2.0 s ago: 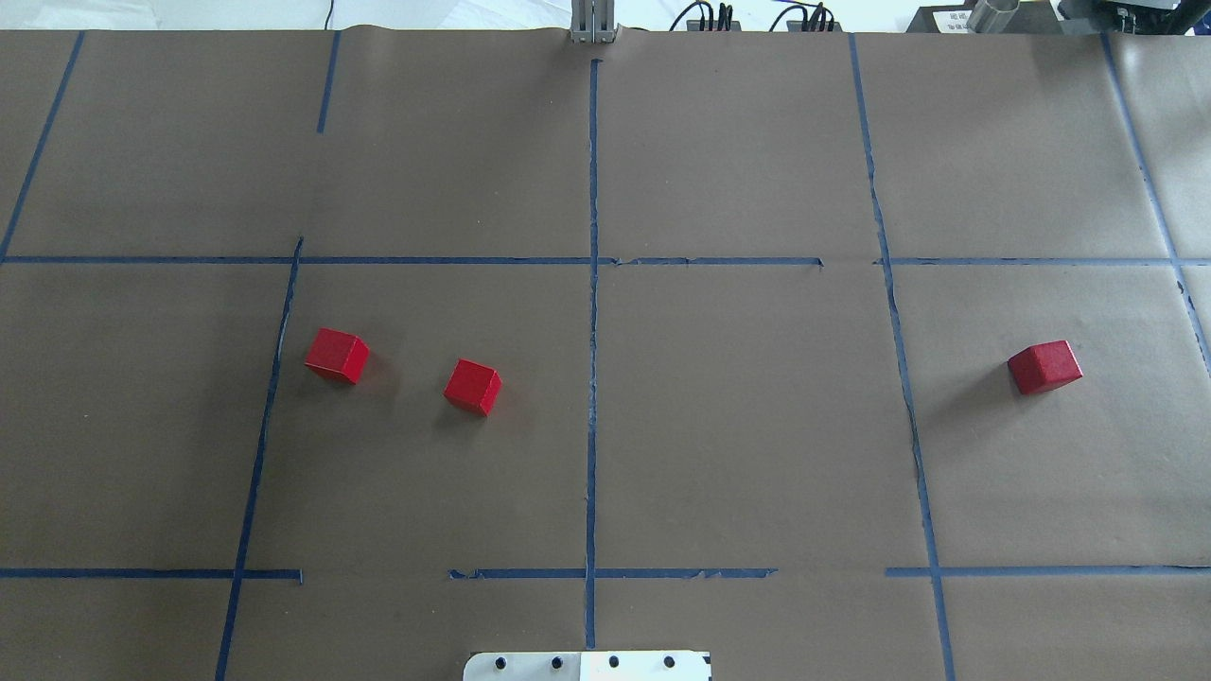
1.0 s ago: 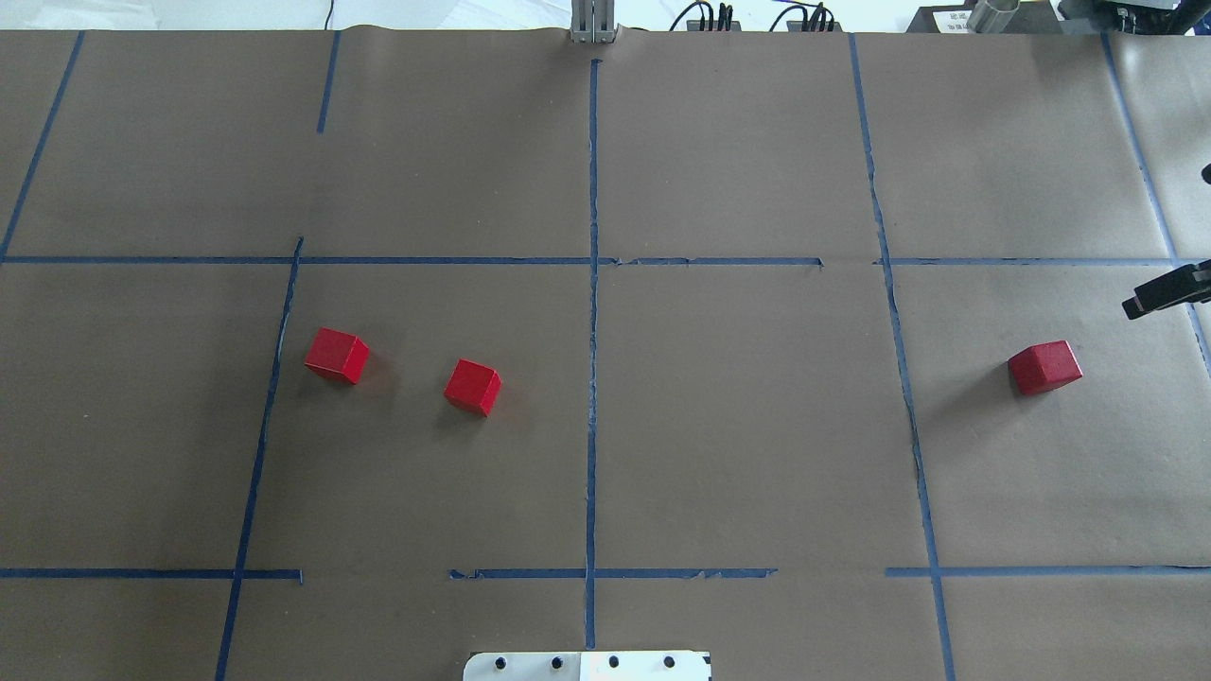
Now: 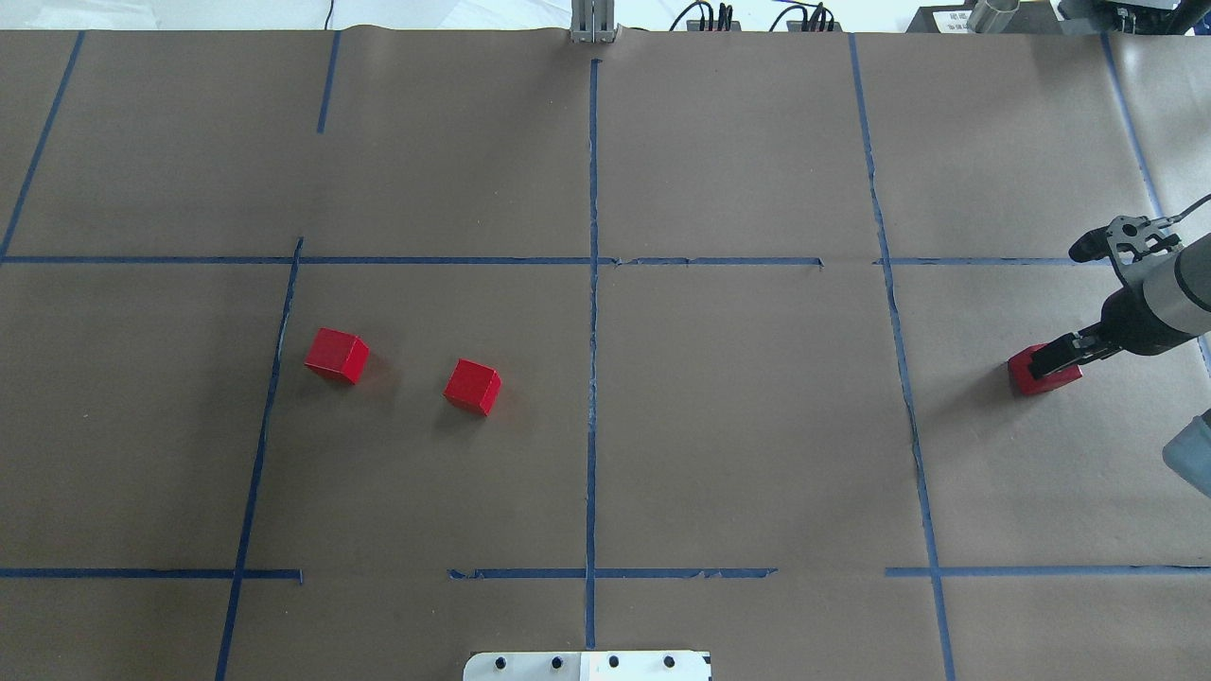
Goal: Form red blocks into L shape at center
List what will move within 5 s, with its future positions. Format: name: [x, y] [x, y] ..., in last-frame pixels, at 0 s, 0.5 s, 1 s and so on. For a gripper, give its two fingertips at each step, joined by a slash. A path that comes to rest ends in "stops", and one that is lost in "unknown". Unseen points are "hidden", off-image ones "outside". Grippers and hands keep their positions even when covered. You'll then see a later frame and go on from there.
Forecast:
red cube: [1044, 367] [1044, 367] [1044, 367] [1035, 361] [893, 319] [757, 312] [641, 340] [587, 378] [590, 391] stops
robot's right gripper: [1030, 376]/[1090, 358] [1020, 391]/[1078, 372] [1011, 386]/[1058, 370] [1002, 376]/[1036, 364] [864, 334]/[899, 324] [735, 323]/[772, 312] [610, 347]/[651, 346] [564, 395]/[604, 396] [568, 406]/[609, 406] stops

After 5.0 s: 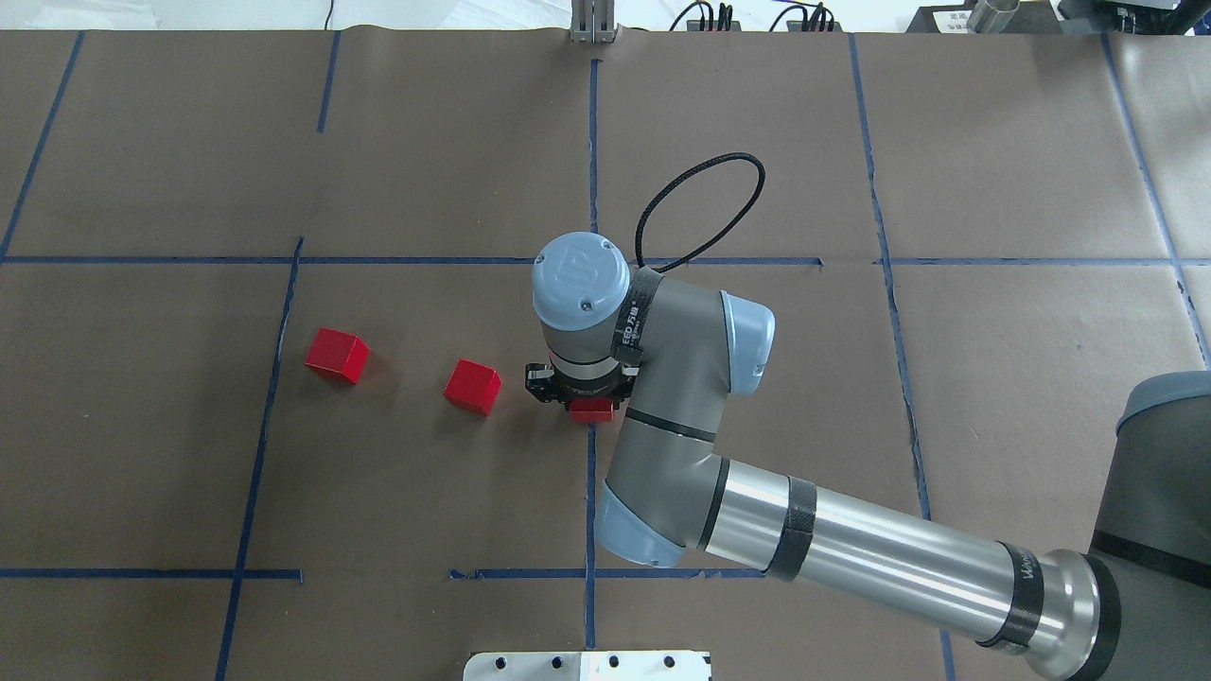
robot's left gripper: outside outside outside outside outside outside [0, 236]/[60, 258] [218, 282]/[286, 300] [367, 337]/[436, 354] [425, 366]/[494, 381] [447, 372]/[512, 385]
robot's right gripper: [568, 408]/[611, 407] [551, 373]/[623, 373] [633, 252]/[708, 254] [879, 164]/[951, 148] [1150, 183]/outside outside outside stops

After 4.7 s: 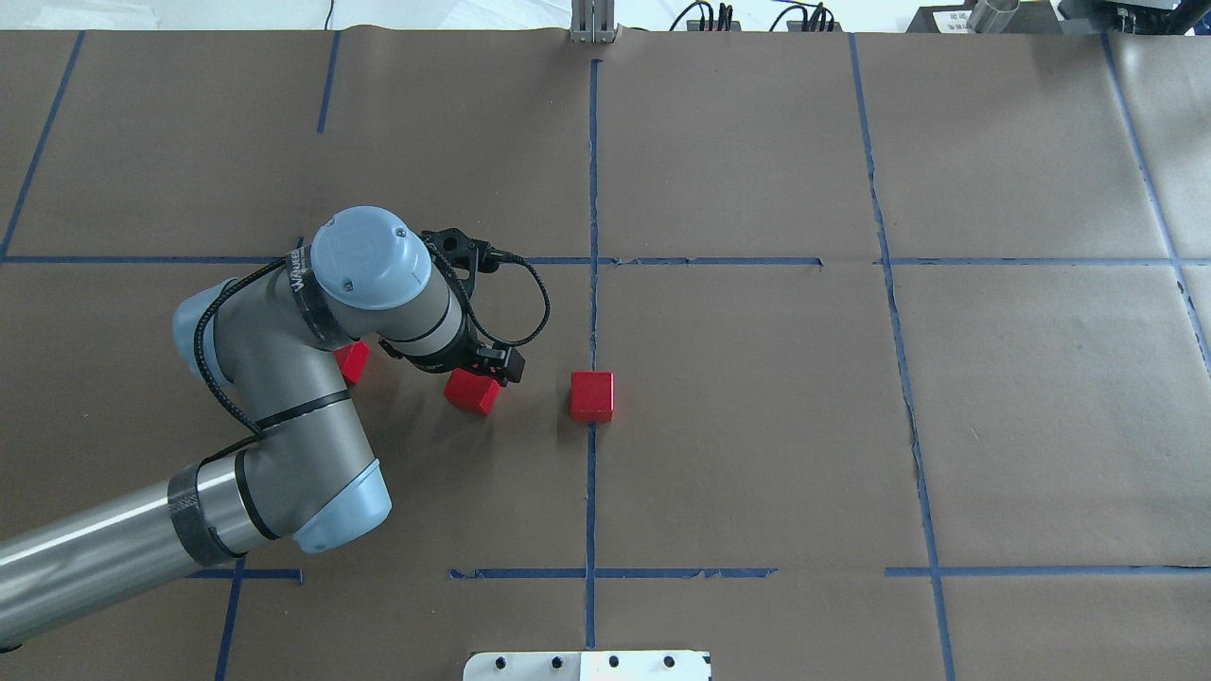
red cube: [473, 388] [473, 388] [480, 373] [507, 345] [561, 326] [586, 344] [590, 358] stops
robot's left gripper: [437, 366]/[504, 381] [450, 377]/[512, 390] [464, 379]/[502, 386] [493, 340]/[532, 343] [551, 323]/[590, 322] [572, 350]/[612, 349] [574, 359]/[614, 359] stops

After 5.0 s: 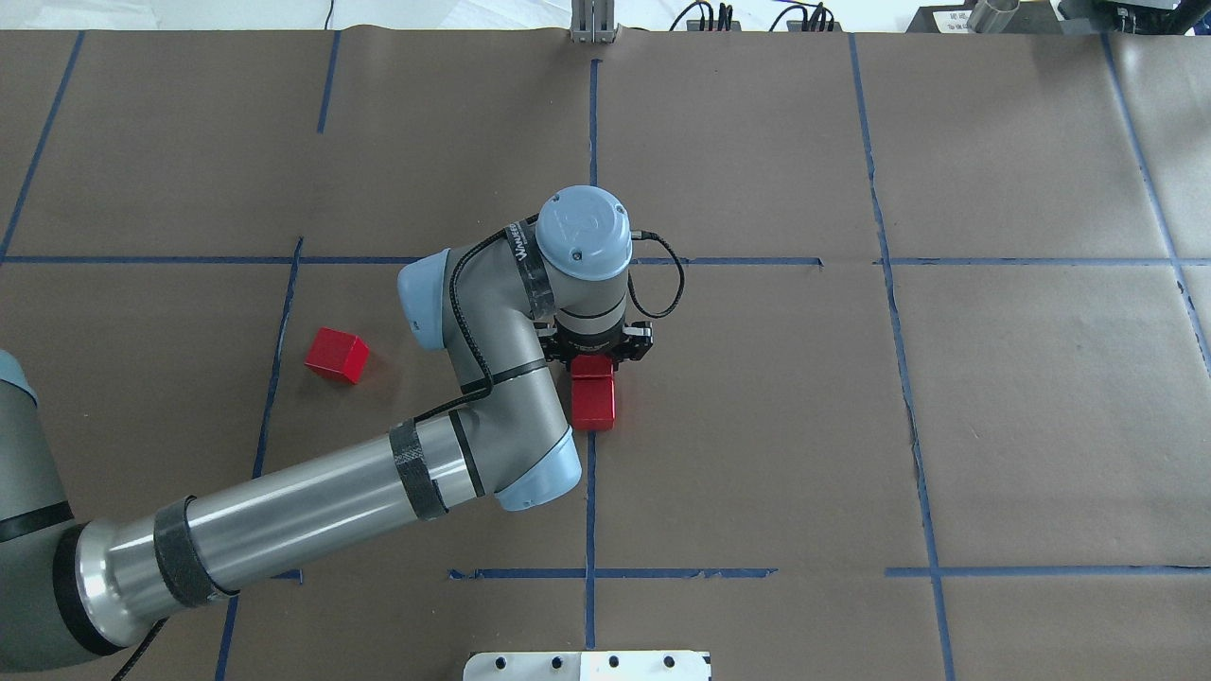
robot's left gripper: [575, 366]/[615, 366] [577, 367]/[617, 367] [577, 367]/[617, 367] [576, 367]/[619, 367] [568, 361]/[627, 361] [518, 318]/[589, 319] [384, 299]/[455, 315] [327, 316]/[393, 335] [315, 322]/[380, 343] [310, 330]/[374, 349] [318, 340]/[369, 353]

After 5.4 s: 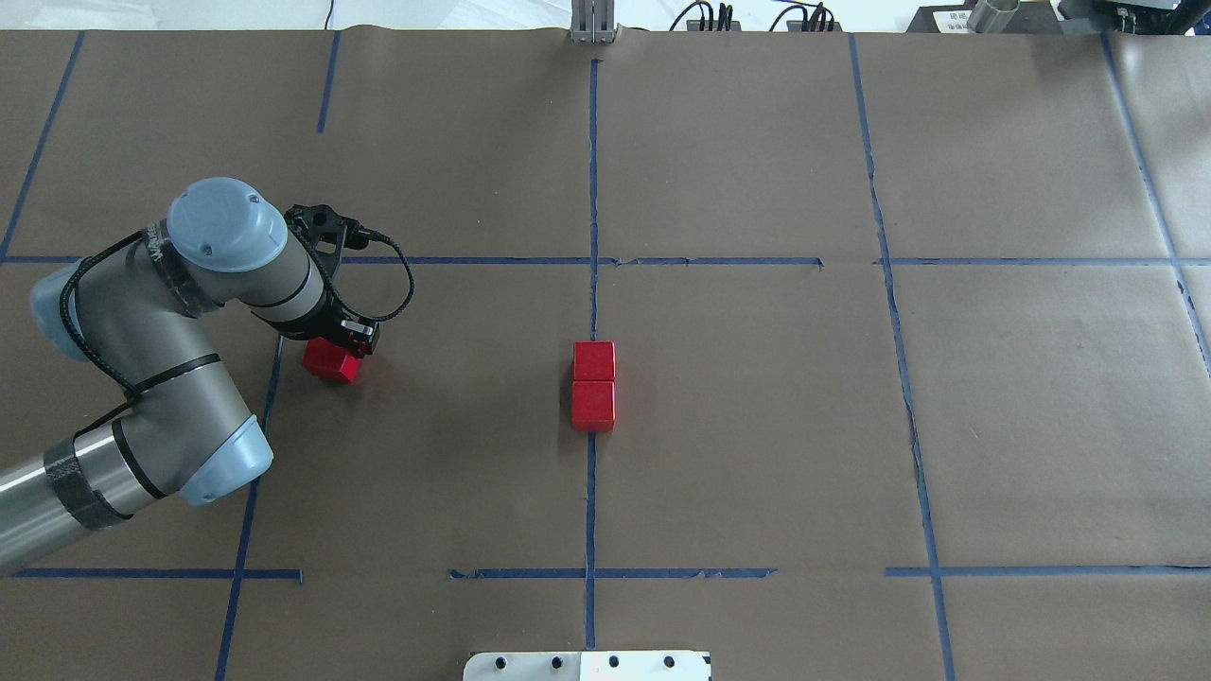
red cube: [333, 356] [331, 327] [395, 301] [459, 323] [523, 346] [546, 363] stops
robot's left gripper: [326, 343]/[364, 353] [319, 318]/[363, 319] [373, 316]/[407, 284] [456, 345]/[464, 303] [510, 374]/[510, 335] [535, 390]/[536, 350] [542, 397]/[542, 358] [541, 396]/[542, 357] [542, 395]/[543, 356] [543, 395]/[544, 352] [537, 392]/[543, 325]

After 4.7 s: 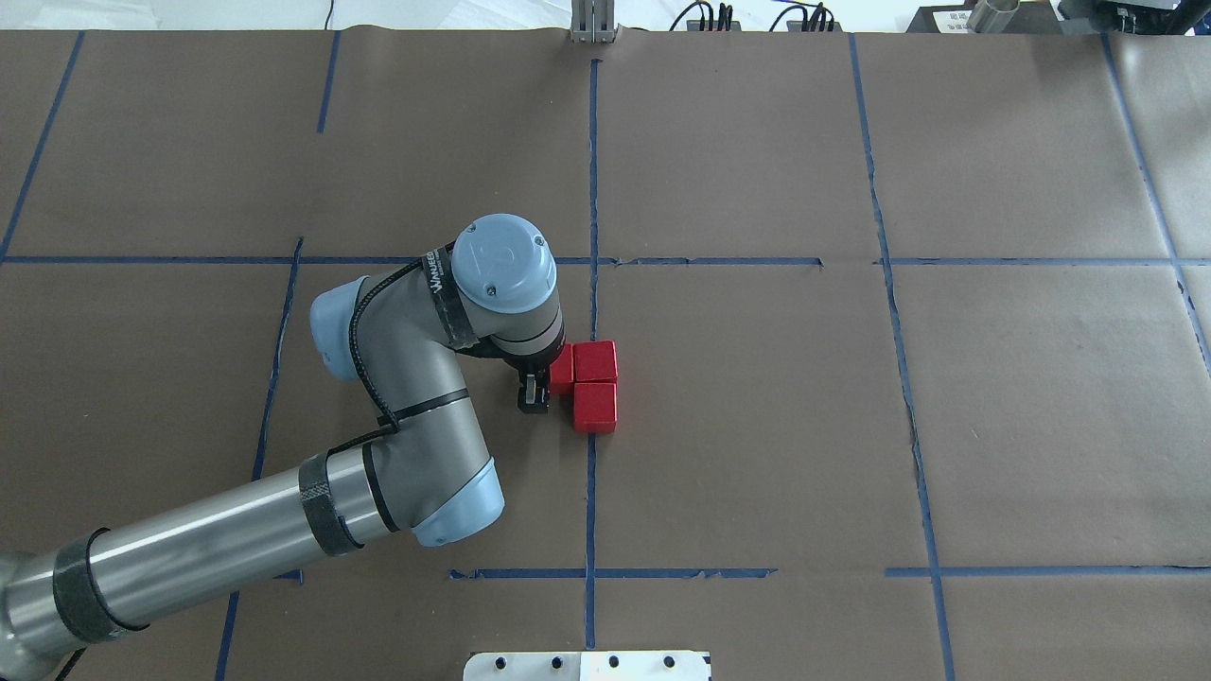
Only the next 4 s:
robot's left gripper: [543, 396]/[545, 346] [527, 388]/[538, 320] [444, 388]/[485, 323] [275, 358]/[348, 319] [29, 288]/[114, 288] outside outside outside outside

